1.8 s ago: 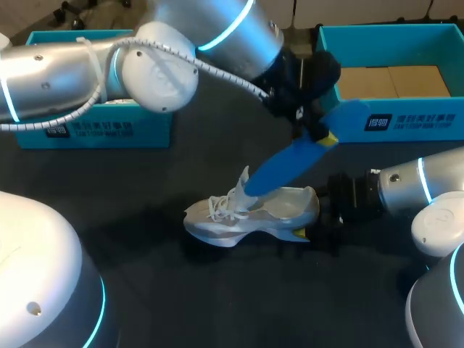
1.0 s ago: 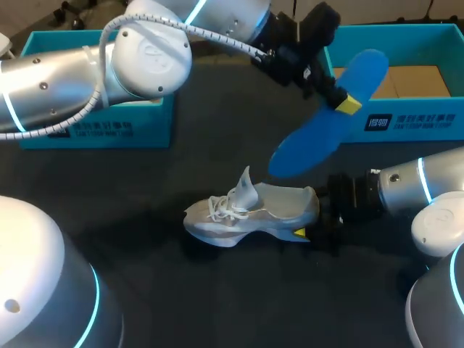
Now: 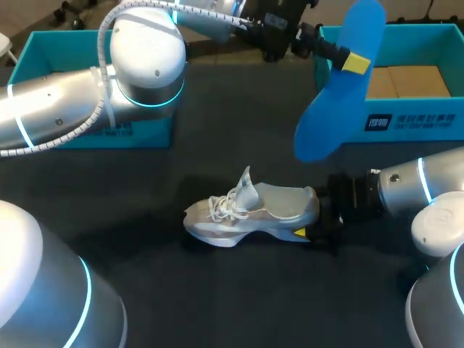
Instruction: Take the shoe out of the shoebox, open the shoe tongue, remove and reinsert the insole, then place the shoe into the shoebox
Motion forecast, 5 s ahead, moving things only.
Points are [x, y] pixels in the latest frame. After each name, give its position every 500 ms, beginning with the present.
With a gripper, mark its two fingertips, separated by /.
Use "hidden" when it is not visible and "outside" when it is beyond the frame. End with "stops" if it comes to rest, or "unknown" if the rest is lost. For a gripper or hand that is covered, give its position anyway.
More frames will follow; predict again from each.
blue and black insole: [339, 86] [339, 86] [339, 90] [339, 94] [334, 99] [311, 109] [288, 118] [279, 122] stops
robot's left gripper: [366, 66]/[366, 67] [366, 66]/[367, 67] [370, 47]/[370, 47] [371, 45]/[372, 45] [356, 61]/[356, 60] [320, 72]/[320, 71] [301, 73]/[301, 72] [298, 78]/[298, 77] stops
robot's right gripper: [294, 232]/[295, 205] [294, 232]/[295, 205] [294, 232]/[294, 205] [294, 232]/[294, 205] [294, 232]/[294, 205] [294, 232]/[295, 205] [294, 232]/[295, 205] [294, 232]/[295, 205] [294, 232]/[295, 205] [294, 234]/[295, 202] [300, 231]/[303, 199]

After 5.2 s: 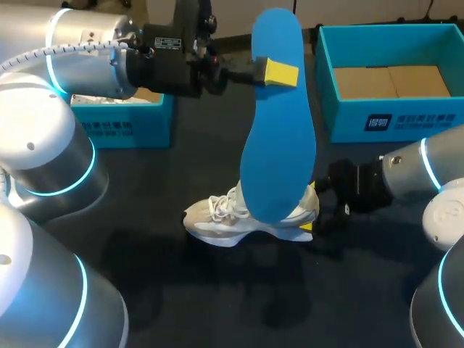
robot's right gripper: [303, 228]/[306, 197] [305, 224]/[308, 191] [297, 219]/[302, 186] [289, 215]/[296, 183] [289, 216]/[295, 182] [289, 215]/[295, 182] [288, 215]/[294, 183] [286, 203]/[290, 171] [282, 206]/[283, 176] [278, 206]/[279, 190] [275, 202]/[275, 201]

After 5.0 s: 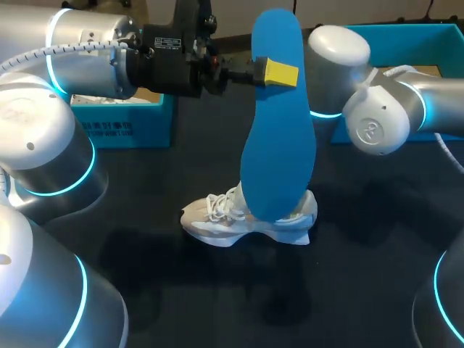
white and beige sneaker: [250, 215] [251, 205] [253, 200] [254, 196] [263, 188] [265, 191] [263, 198] [261, 202] stops
robot's right gripper: [275, 202]/[275, 201] [277, 199]/[278, 198] [280, 205]/[281, 205] [279, 208]/[281, 207] [287, 206]/[289, 206] [288, 212]/[289, 212] [281, 221]/[283, 221] [270, 217]/[284, 220] [268, 210]/[302, 215] [267, 198]/[300, 205] [284, 186]/[311, 195]

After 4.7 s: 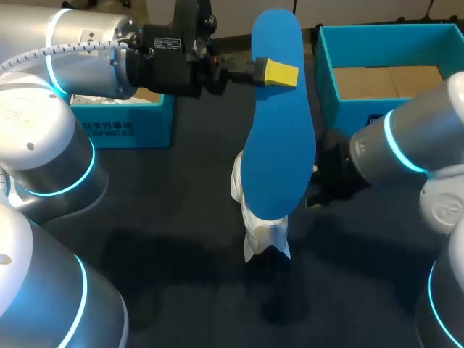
blue and black insole: [278, 121] [278, 121] [278, 121] [278, 121] [278, 121] [269, 111] [258, 99] [249, 88] [248, 98] [246, 109] [250, 118]
robot's left gripper: [297, 78]/[298, 77] [297, 78]/[298, 77] [297, 78]/[298, 77] [297, 78]/[297, 77] [297, 78]/[298, 77] [293, 75]/[293, 75] [273, 87]/[273, 89] [264, 77]/[264, 80] [265, 83]/[264, 86] [258, 108]/[258, 111] [253, 128]/[253, 130]
robot's right gripper: [273, 196]/[305, 203] [292, 175]/[315, 187] [314, 165]/[324, 185] [316, 150]/[321, 174] [323, 118]/[325, 147] [323, 113]/[326, 143] stops

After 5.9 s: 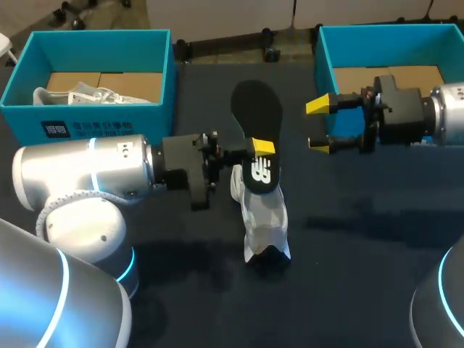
blue and black insole: [258, 134] [276, 140] [288, 138] [294, 137] [297, 136] [300, 138] [300, 143] [297, 147] [293, 150] [289, 151] [287, 152]
robot's left gripper: [274, 150]/[274, 151] [294, 155]/[294, 156] [305, 151]/[304, 152] [310, 152]/[310, 154] [306, 143]/[302, 157] [284, 132]/[272, 160] [266, 118]/[249, 148] [265, 107]/[237, 137] [271, 101]/[238, 131] [284, 94]/[243, 117] [296, 99]/[250, 114]
robot's right gripper: [306, 112]/[308, 142] [296, 117]/[297, 138] [293, 122]/[294, 133] [292, 126]/[292, 128] [294, 128]/[294, 129] [298, 131]/[298, 132] [298, 137]/[298, 138] [295, 140]/[295, 141] [290, 144]/[290, 145] [286, 147]/[286, 148] [283, 144]/[283, 145]

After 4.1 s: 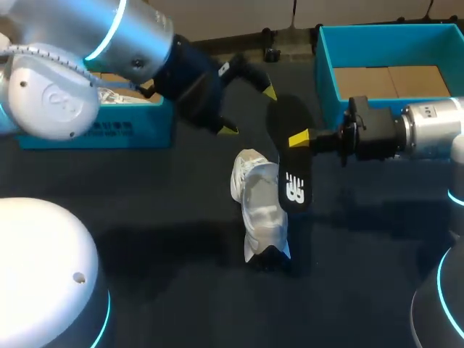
robot's left gripper: [273, 97]/[238, 128] [286, 95]/[244, 116] [297, 101]/[251, 114] [308, 100]/[261, 110] [312, 100]/[266, 111] [310, 99]/[264, 110] [312, 98]/[265, 110] [298, 100]/[252, 115] [286, 92]/[244, 113] [266, 97]/[232, 118] [249, 98]/[229, 125]

